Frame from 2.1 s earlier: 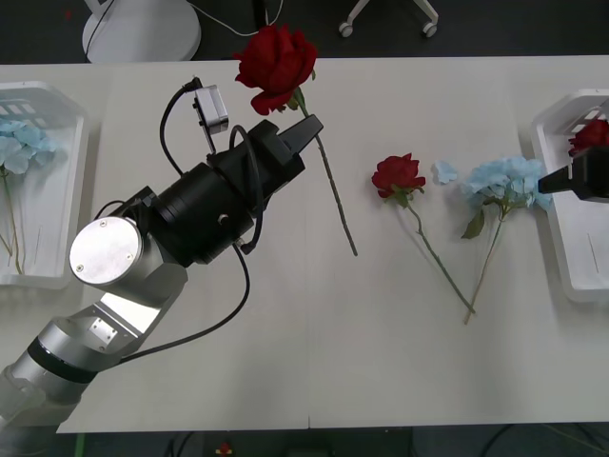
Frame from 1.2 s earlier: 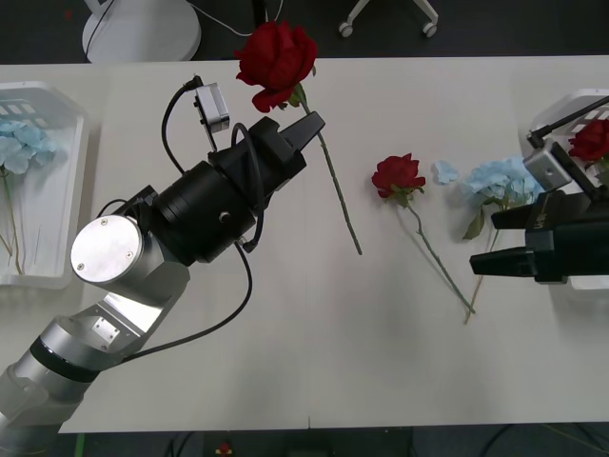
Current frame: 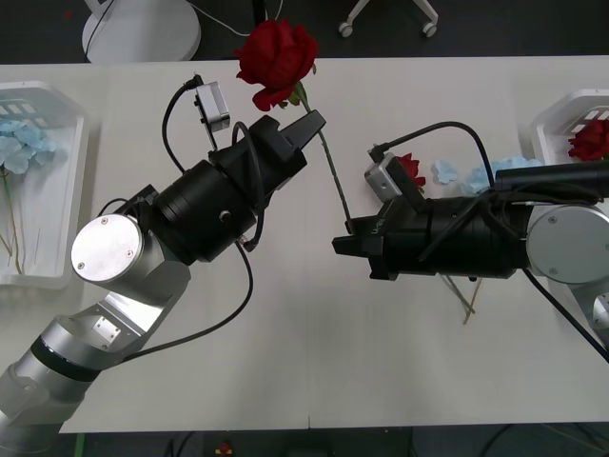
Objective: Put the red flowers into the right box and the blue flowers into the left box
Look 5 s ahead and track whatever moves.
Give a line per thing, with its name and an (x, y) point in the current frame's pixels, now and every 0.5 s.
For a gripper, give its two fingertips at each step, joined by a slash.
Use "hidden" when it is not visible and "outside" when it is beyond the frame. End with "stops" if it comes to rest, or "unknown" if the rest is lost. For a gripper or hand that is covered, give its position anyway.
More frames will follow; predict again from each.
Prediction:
large red rose: (299, 131) (340, 133) (382, 135) (520, 158) (603, 176) stops
left gripper: (321, 117)/(310, 124) (284, 127)/(261, 133) (247, 136)/(212, 143) (182, 170)/(146, 160) (163, 198)/(129, 166) (187, 211)/(155, 164) (216, 222)/(185, 175) (225, 226)/(194, 179) stops
right gripper: (333, 246)/(346, 227) (371, 237)/(382, 223) (409, 227)/(417, 220) outside outside outside outside outside (509, 217)/(524, 203) (479, 229)/(494, 214) (472, 234)/(485, 220)

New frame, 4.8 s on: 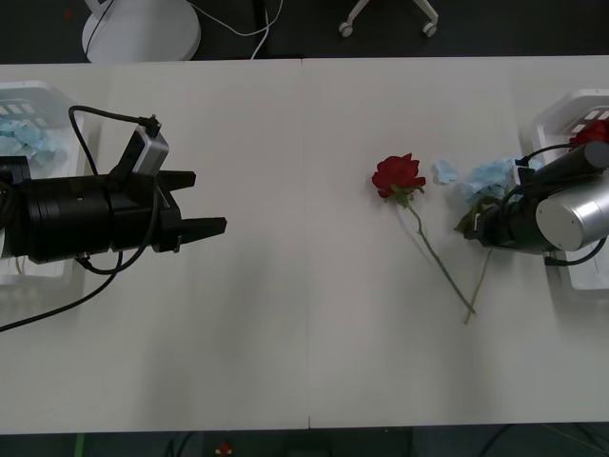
blue hydrangea: (501, 228) (501, 228) (500, 209) (498, 180) (482, 95) (369, 57) (270, 67) (244, 69) (233, 61) (173, 55) (36, 60)
left gripper: (226, 226)/(195, 179) (226, 224)/(194, 177) (226, 222)/(195, 176) (228, 220)/(197, 176) (247, 214)/(213, 181) (274, 204)/(241, 190) (310, 189)/(269, 178) (301, 168)/(280, 165) (283, 161)/(272, 167) (223, 151)/(212, 158) (89, 147)/(80, 154)
right gripper: (466, 234)/(483, 217) (480, 233)/(487, 224) (491, 214)/(496, 208) (501, 187)/(504, 182) (486, 109)/(492, 108) (360, 78)/(366, 78) (268, 89)/(277, 90) (245, 92)/(254, 93) (242, 88)/(258, 91) (244, 92)/(274, 94) (308, 151)/(334, 143)

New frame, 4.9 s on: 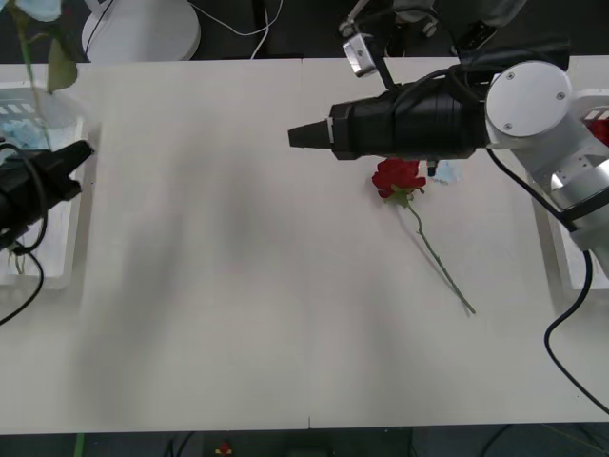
blue hydrangea: (36, 60) hidden hidden (49, 195) (61, 203) (60, 202) (59, 202) (58, 201) (56, 200) (51, 198) (49, 198)
small red rose: (419, 225) (419, 225) (419, 225) (419, 225) (424, 221) (461, 189) hidden hidden hidden (606, 184) (603, 196)
left gripper: (89, 147)/(80, 154) outside outside outside outside (154, 190)/(116, 185) (173, 198)/(135, 185) (205, 211)/(167, 185) (229, 220)/(191, 184) (224, 217)/(186, 181) (220, 218)/(184, 182)
right gripper: (289, 138)/(316, 133) (385, 205)/(406, 183) (391, 219)/(415, 199) (399, 229)/(421, 213) (409, 229)/(420, 220) (451, 189)/(457, 184) outside outside outside outside outside

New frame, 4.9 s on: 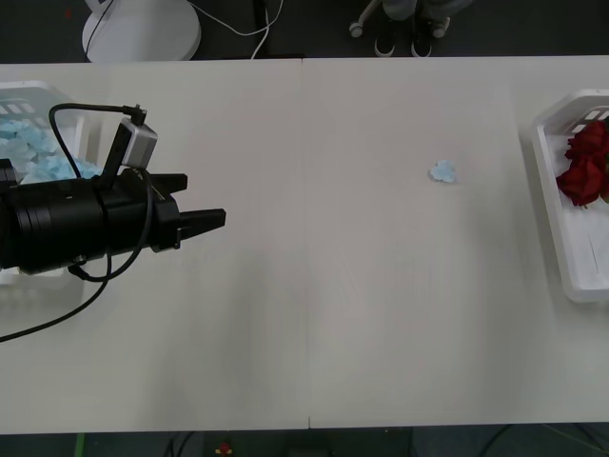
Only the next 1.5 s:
blue hydrangea: (51, 198) (42, 198) stops
left gripper: (225, 217)/(187, 182) (204, 223)/(176, 183) (205, 233)/(184, 184) (212, 239)/(193, 186)
right gripper: outside (507, 184)/(505, 118) (483, 189)/(478, 120) (461, 196)/(454, 125)

